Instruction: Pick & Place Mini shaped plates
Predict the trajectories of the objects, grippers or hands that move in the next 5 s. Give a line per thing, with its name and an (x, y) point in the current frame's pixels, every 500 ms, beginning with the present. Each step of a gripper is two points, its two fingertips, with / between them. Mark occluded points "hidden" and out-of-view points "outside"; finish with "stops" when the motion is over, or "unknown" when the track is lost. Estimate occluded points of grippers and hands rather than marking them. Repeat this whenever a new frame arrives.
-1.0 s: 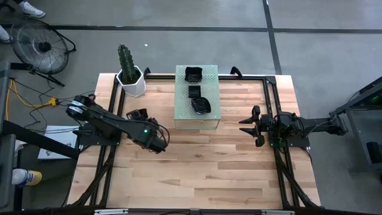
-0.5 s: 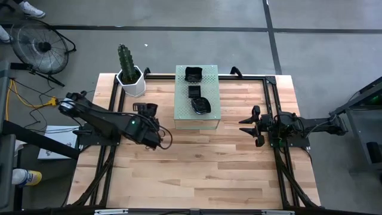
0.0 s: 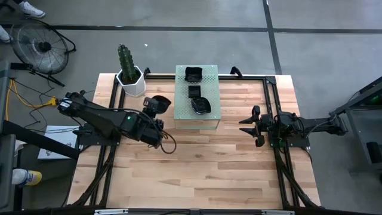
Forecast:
black mini plate: (161, 104) (177, 105) (194, 106) (201, 106) (202, 105) (201, 106) stops
robot's left gripper: (154, 108)/(154, 108) (171, 106)/(171, 106) (189, 111)/(189, 111) (194, 106)/(194, 106) (194, 106)/(194, 106) (195, 106)/(195, 106) (195, 104)/(194, 104) (196, 104)/(193, 106) (196, 100)/(191, 102) stops

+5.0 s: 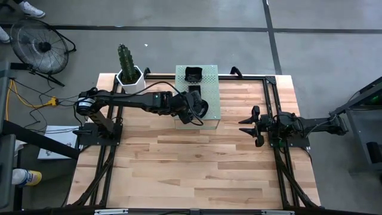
robot's left gripper: (197, 99)/(192, 102) (198, 100)/(193, 102) (197, 98)/(191, 100) (193, 96)/(188, 100) (181, 101)/(178, 108) (172, 112)/(172, 119) (158, 114)/(159, 118) (146, 114)/(146, 117) (145, 113)/(146, 116) (150, 117)/(151, 120) (152, 120)/(152, 123)

